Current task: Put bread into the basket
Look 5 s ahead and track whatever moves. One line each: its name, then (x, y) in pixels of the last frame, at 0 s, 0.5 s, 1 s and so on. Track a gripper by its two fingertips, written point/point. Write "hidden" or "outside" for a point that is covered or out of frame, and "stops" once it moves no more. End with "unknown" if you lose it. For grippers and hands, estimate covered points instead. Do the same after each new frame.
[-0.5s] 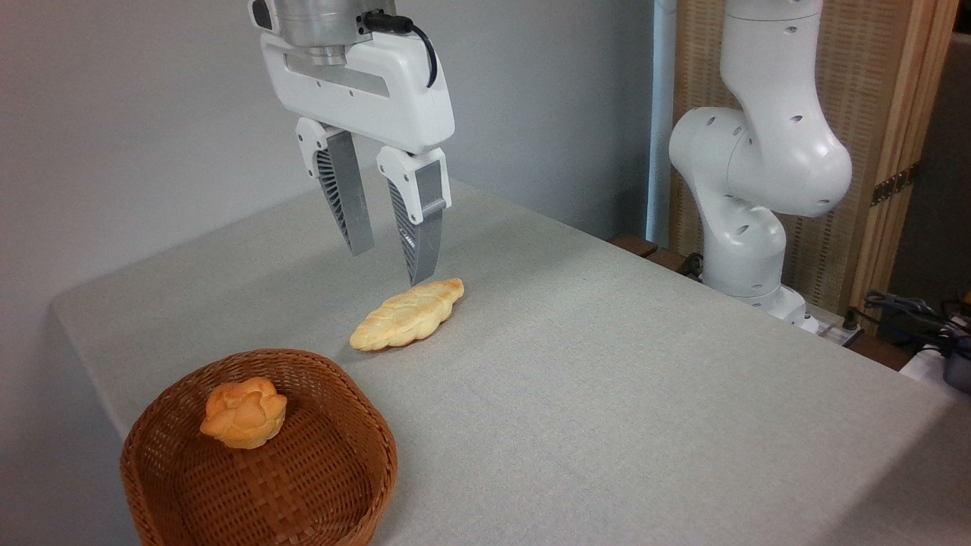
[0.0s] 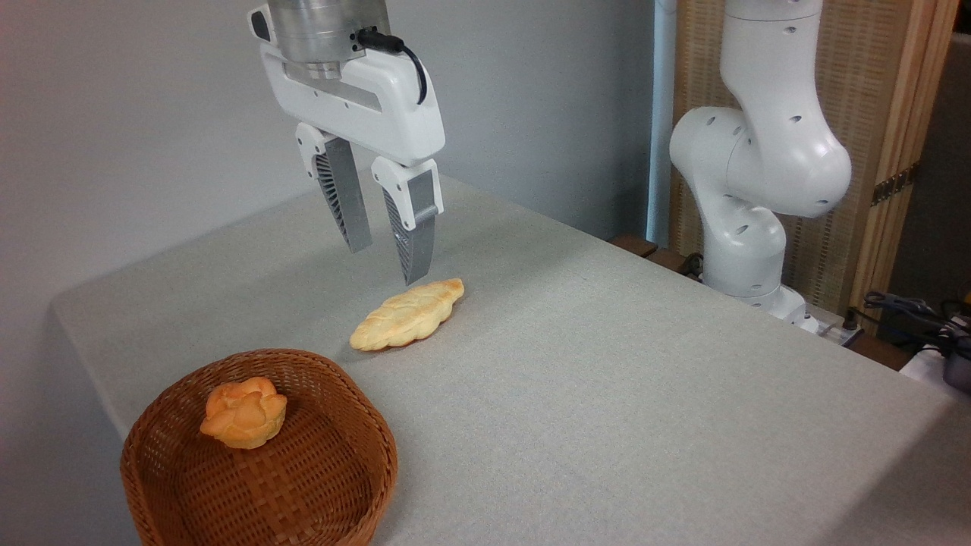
pale leaf-shaped bread: (407, 315) (407, 315) (407, 315) (404, 312) (405, 314) (405, 312) (404, 308) (319, 311) (256, 426) (254, 494) (260, 507)
robot gripper: (360, 249)/(416, 282) (369, 272)/(418, 303) (378, 296)/(420, 325) (384, 311)/(425, 337) (390, 316)/(421, 336) (394, 316)/(416, 329) (391, 306)/(408, 318) (303, 308)/(325, 323) (241, 420)/(261, 441) (226, 406)/(260, 443) (300, 308)/(352, 341)

